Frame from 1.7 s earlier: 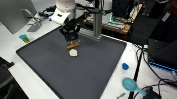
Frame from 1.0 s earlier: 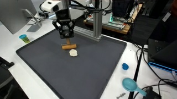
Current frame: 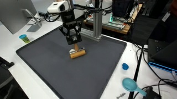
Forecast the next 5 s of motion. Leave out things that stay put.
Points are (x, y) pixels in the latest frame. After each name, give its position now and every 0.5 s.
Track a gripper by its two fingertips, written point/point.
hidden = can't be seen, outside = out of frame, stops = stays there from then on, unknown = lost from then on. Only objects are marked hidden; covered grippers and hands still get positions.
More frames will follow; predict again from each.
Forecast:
wooden dough roller with black mount: (76, 48) (75, 45) (74, 42) (74, 41) (76, 41) (76, 42) (69, 44) (70, 46) (71, 47) (74, 47) (77, 46)
gripper: (71, 40)/(77, 38) (72, 42)/(79, 40) (66, 30)/(73, 29) (72, 32)/(78, 32) (71, 30)/(76, 30) (71, 32)/(75, 34) (65, 33)/(67, 35) (67, 34)/(69, 37) (66, 36)/(68, 40) (67, 37)/(70, 40) (71, 37)/(75, 39)

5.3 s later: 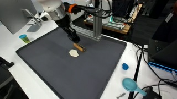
wooden dough roller with black mount: (78, 45) (71, 44) (73, 45) (74, 47) (72, 48) (72, 48) (70, 49) (69, 50) (64, 52) (60, 50) (58, 43)
gripper: (71, 36)/(75, 39) (64, 34)/(68, 37) (67, 36)/(71, 39) (68, 38)/(71, 41) (65, 39)/(69, 42) (65, 40)/(68, 43) (63, 40)/(66, 44) (62, 40)/(65, 44) (57, 43)/(59, 46) (52, 42)/(54, 45) (53, 34)/(57, 36)

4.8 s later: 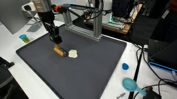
wooden dough roller with black mount: (58, 46) (59, 38) (64, 38) (69, 43) (71, 48) (71, 50) (71, 49) (70, 48) (69, 47) (70, 45) (73, 41)
gripper: (53, 37)/(57, 39) (54, 27)/(60, 28) (59, 28)/(65, 29) (65, 34)/(71, 34) (66, 41)/(73, 41) (65, 41)/(72, 42) (65, 41)/(71, 42) (64, 40)/(70, 41) (63, 38)/(69, 39) (64, 36)/(69, 38) (67, 35)/(72, 36)

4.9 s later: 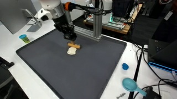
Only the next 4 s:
wooden dough roller with black mount: (73, 42) (73, 34) (73, 26) (77, 15) (81, 12) (82, 14) (84, 15) (86, 16) (88, 16)
gripper: (66, 35)/(71, 37) (68, 34)/(73, 35) (67, 20)/(71, 22) outside/(76, 1) outside (79, 4)/(83, 6) (82, 2)/(86, 3) (85, 0)/(91, 1) outside

